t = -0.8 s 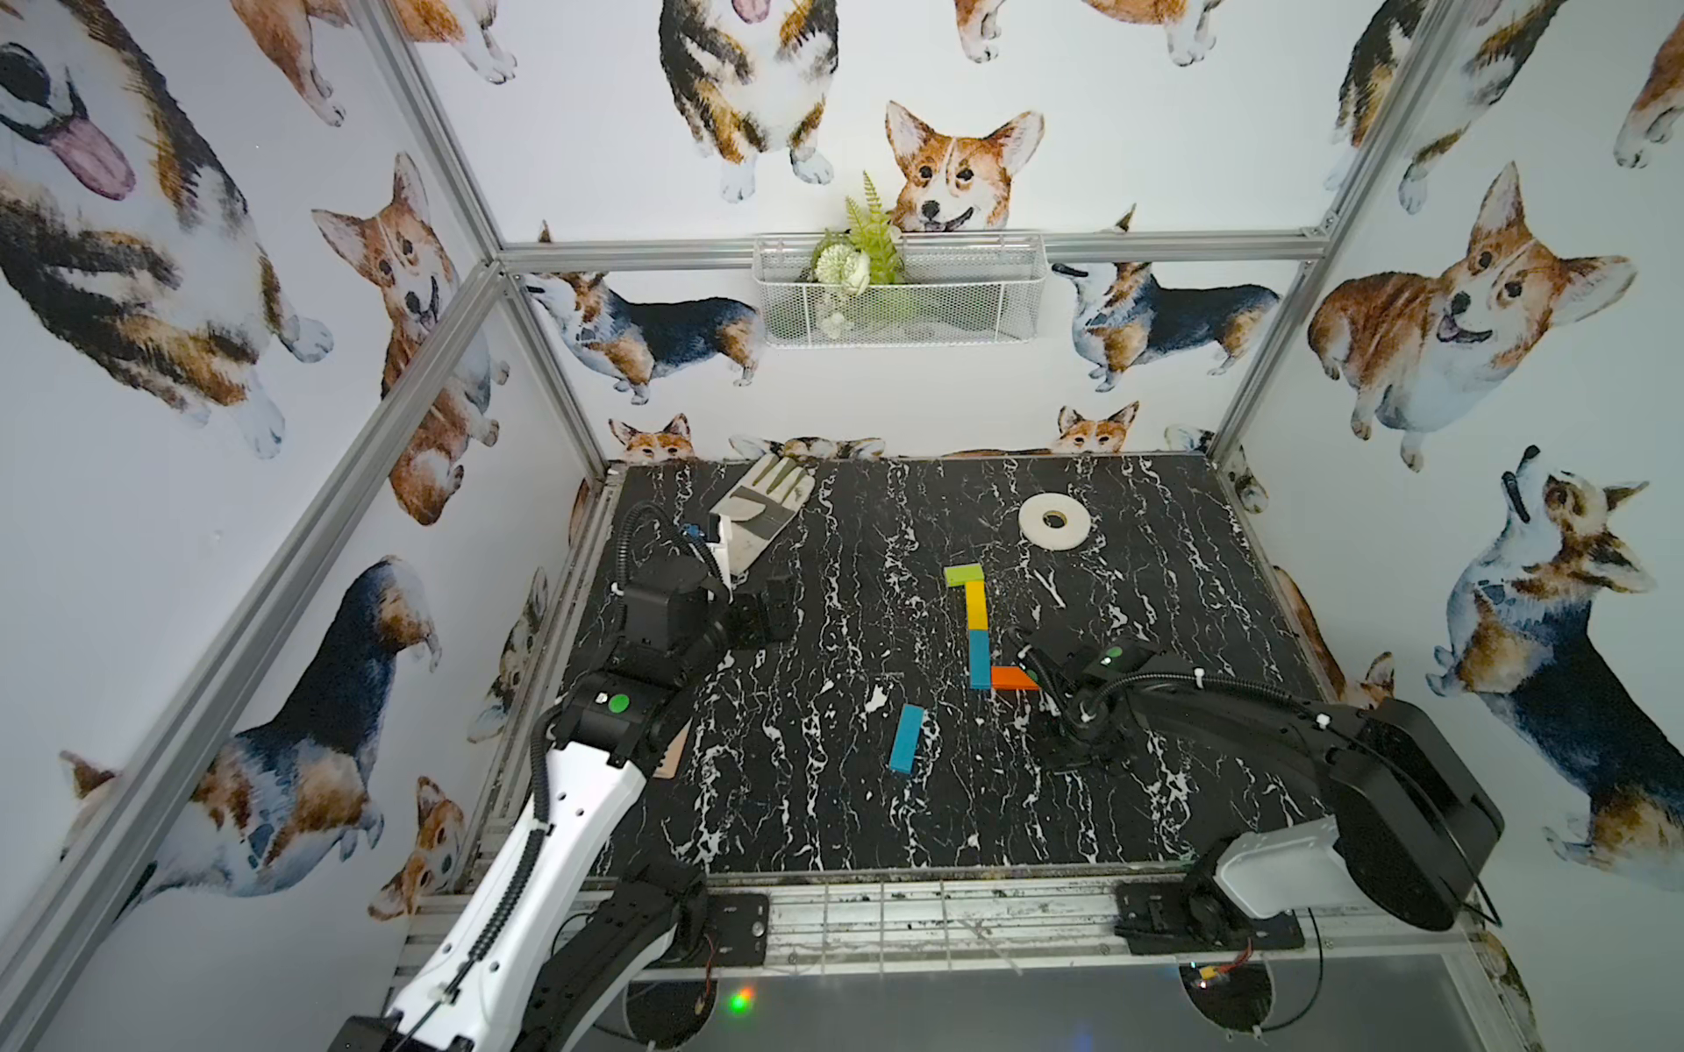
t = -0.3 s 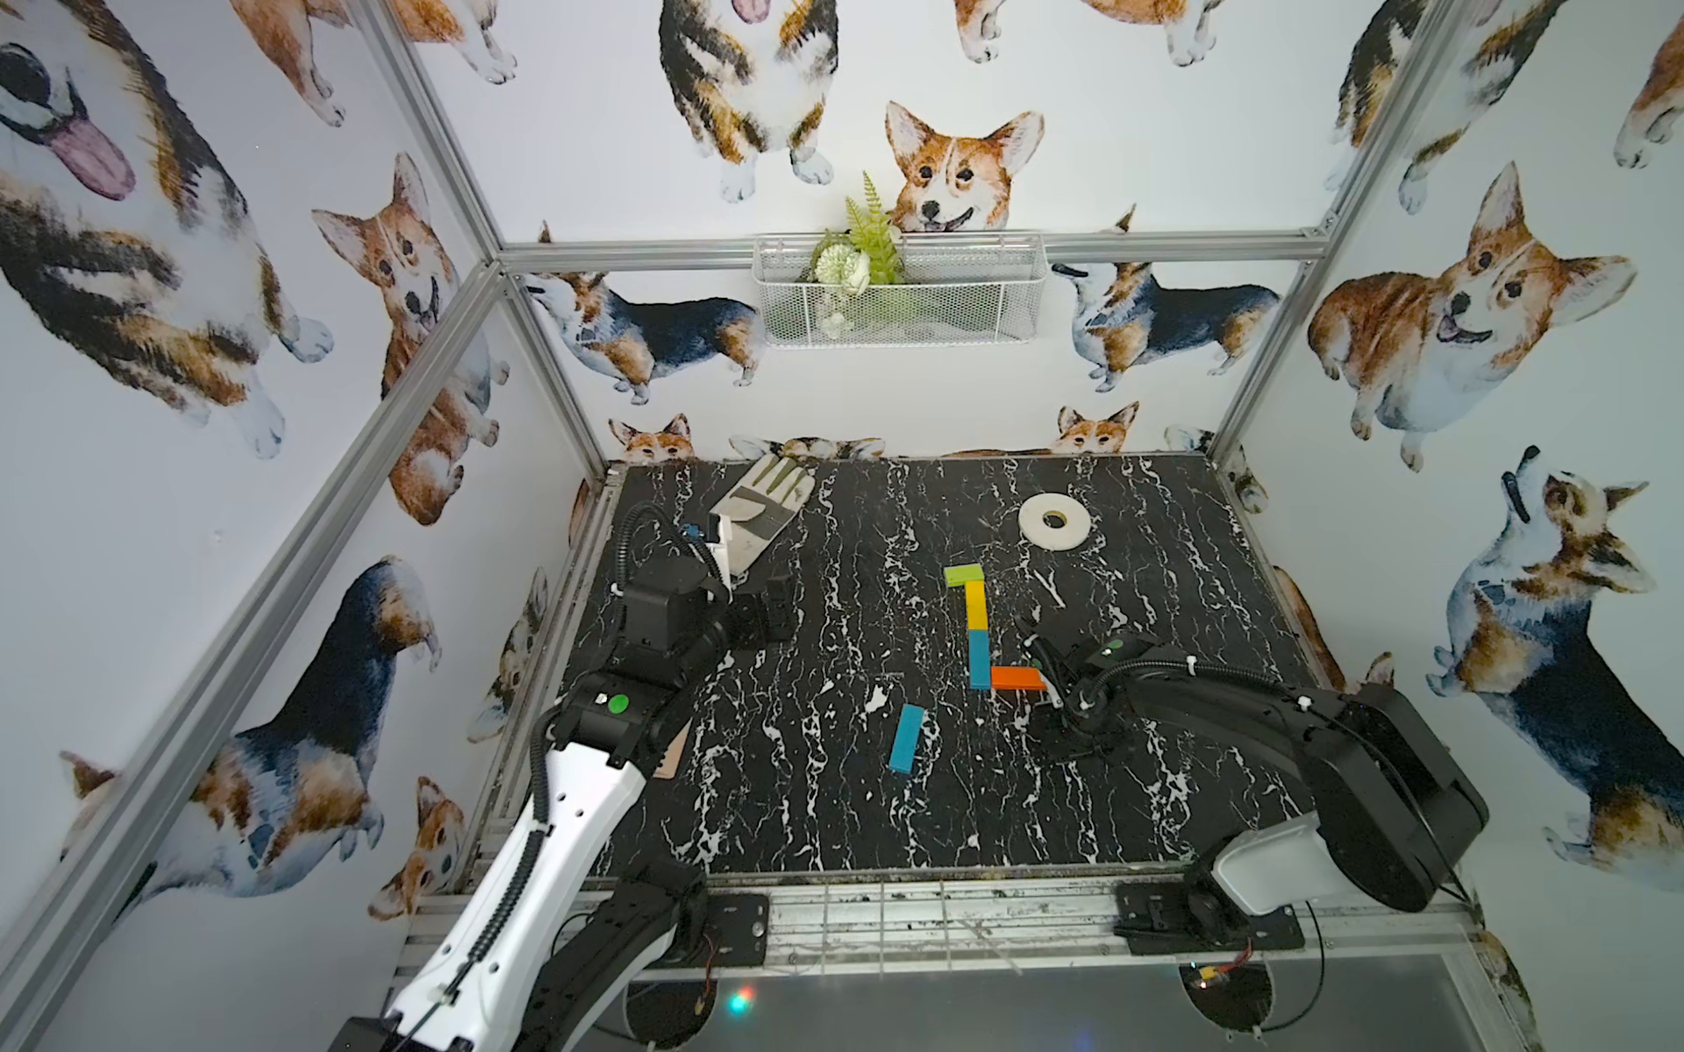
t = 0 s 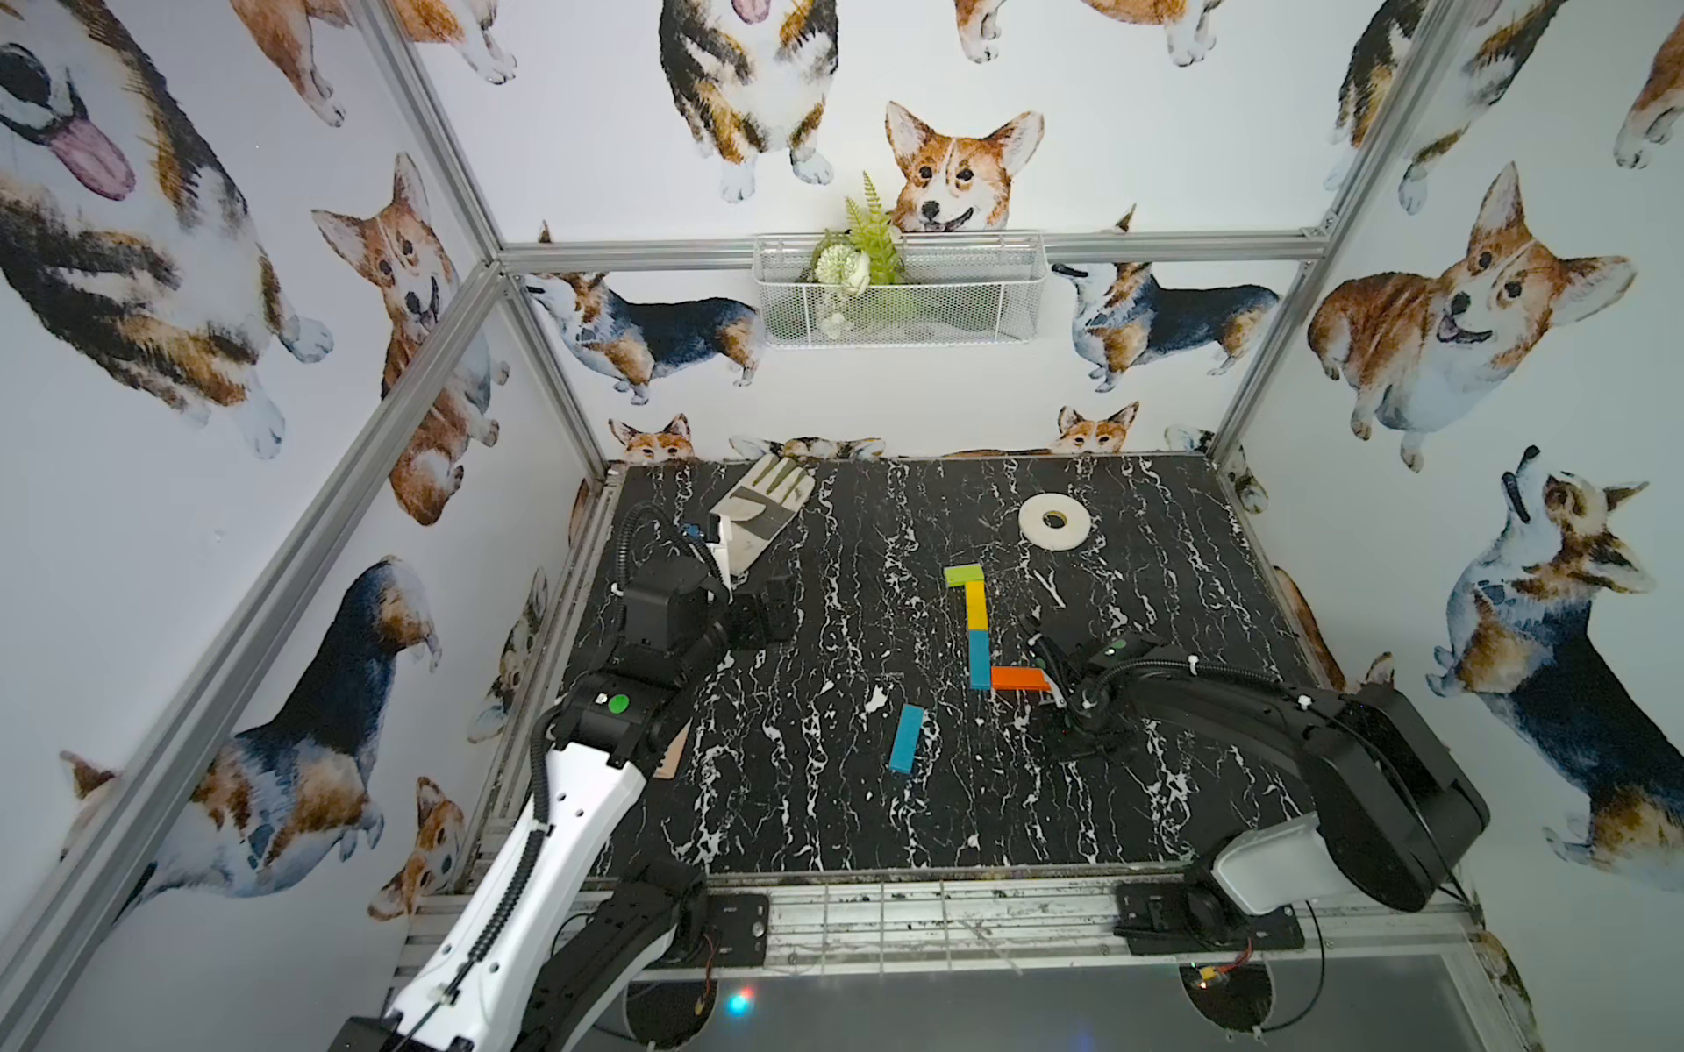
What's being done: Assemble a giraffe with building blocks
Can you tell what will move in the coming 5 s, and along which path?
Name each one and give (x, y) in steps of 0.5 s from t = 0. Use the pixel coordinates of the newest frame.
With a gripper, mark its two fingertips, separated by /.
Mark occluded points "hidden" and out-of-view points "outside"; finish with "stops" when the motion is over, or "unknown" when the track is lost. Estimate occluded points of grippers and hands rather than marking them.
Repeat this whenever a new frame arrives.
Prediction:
left gripper: (792, 589)/(792, 634) (792, 589)/(792, 634) (792, 589)/(792, 634) (794, 589)/(794, 634) (854, 667)/(838, 686) (921, 761)/(886, 750) (934, 786)/(897, 773) (939, 781)/(900, 768) (960, 792)/(921, 778) (988, 778)/(948, 764) (997, 764)/(957, 751)
right gripper: (1042, 750)/(1039, 713) (1039, 750)/(1037, 710) (1039, 744)/(1037, 707) (1046, 740)/(1039, 703) (1058, 738)/(1055, 690) (1084, 750)/(1081, 700) (1089, 752)/(1087, 700) (1092, 752)/(1089, 697) (1103, 729)/(1103, 676) (1095, 715)/(1100, 663) (1095, 715)/(1100, 663)

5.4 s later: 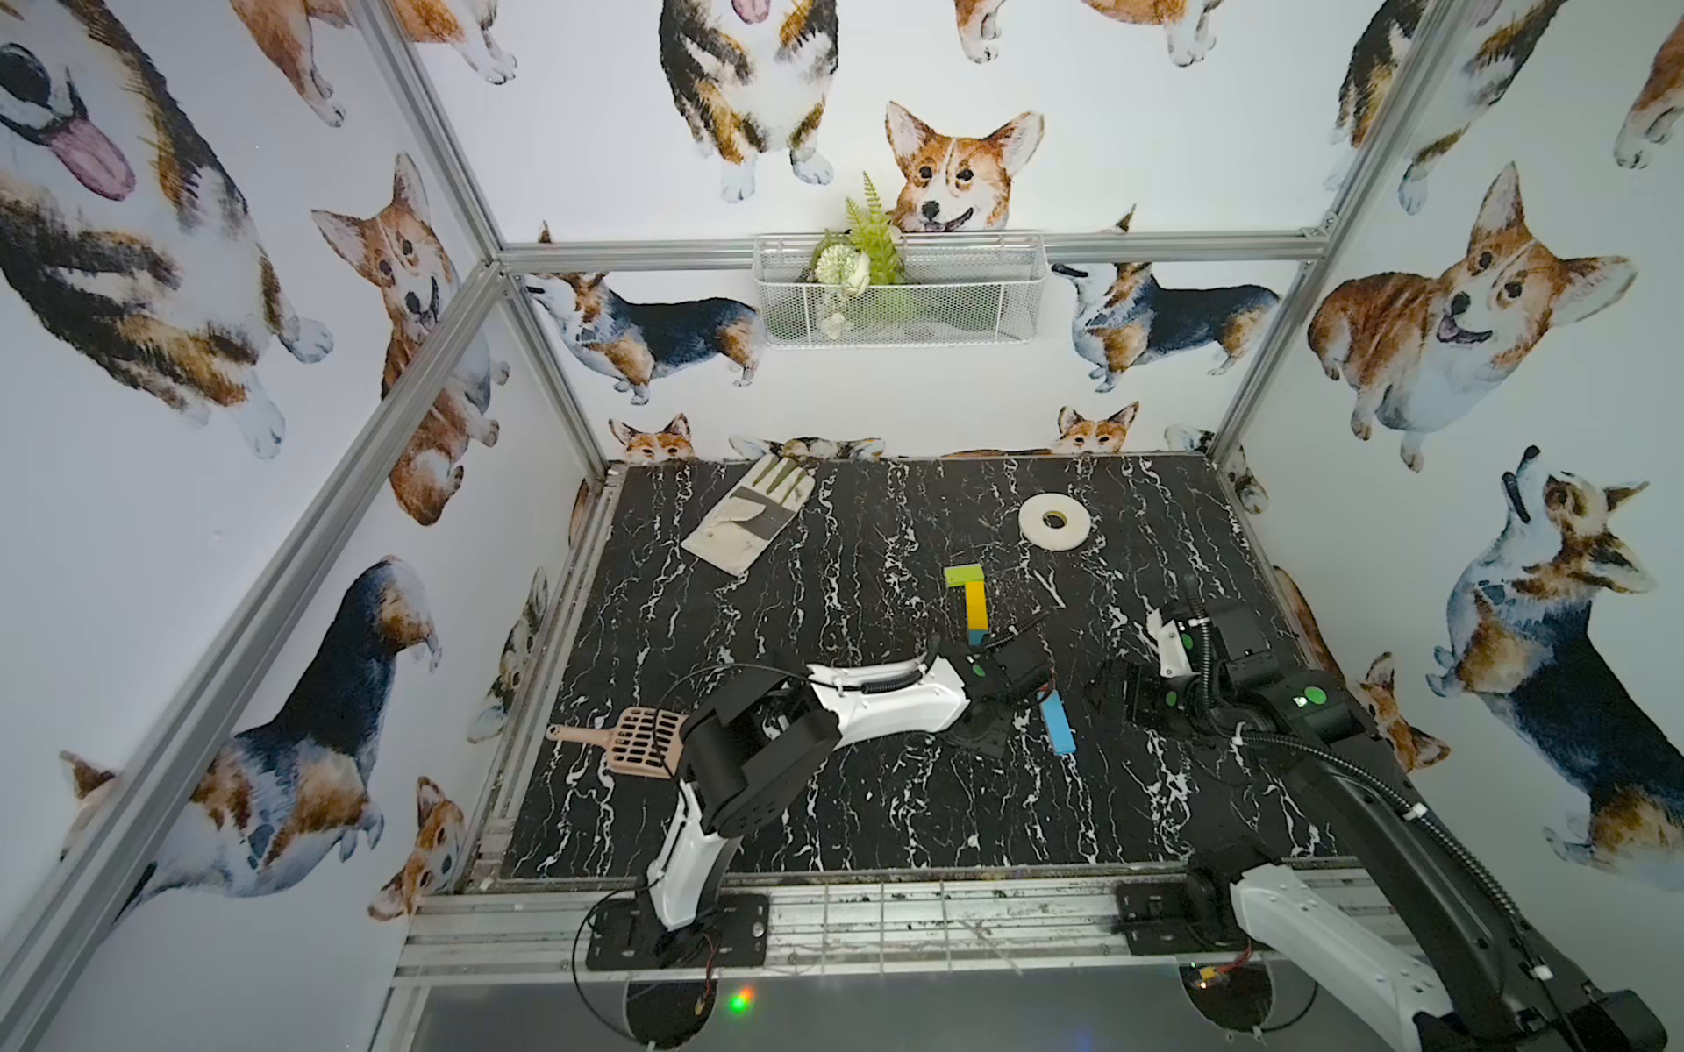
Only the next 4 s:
left gripper: (995, 755)/(955, 742) (999, 749)/(960, 737) (1016, 726)/(979, 718) (807, 614)/(799, 646) (736, 630)/(740, 663) (750, 618)/(751, 652) stops
right gripper: (1095, 715)/(1100, 663) (1095, 715)/(1100, 663) (1095, 715)/(1100, 663) (1110, 628)/(1117, 577) (1100, 644)/(1102, 606) (1120, 663)/(1120, 631) (1122, 651)/(1122, 619) stops

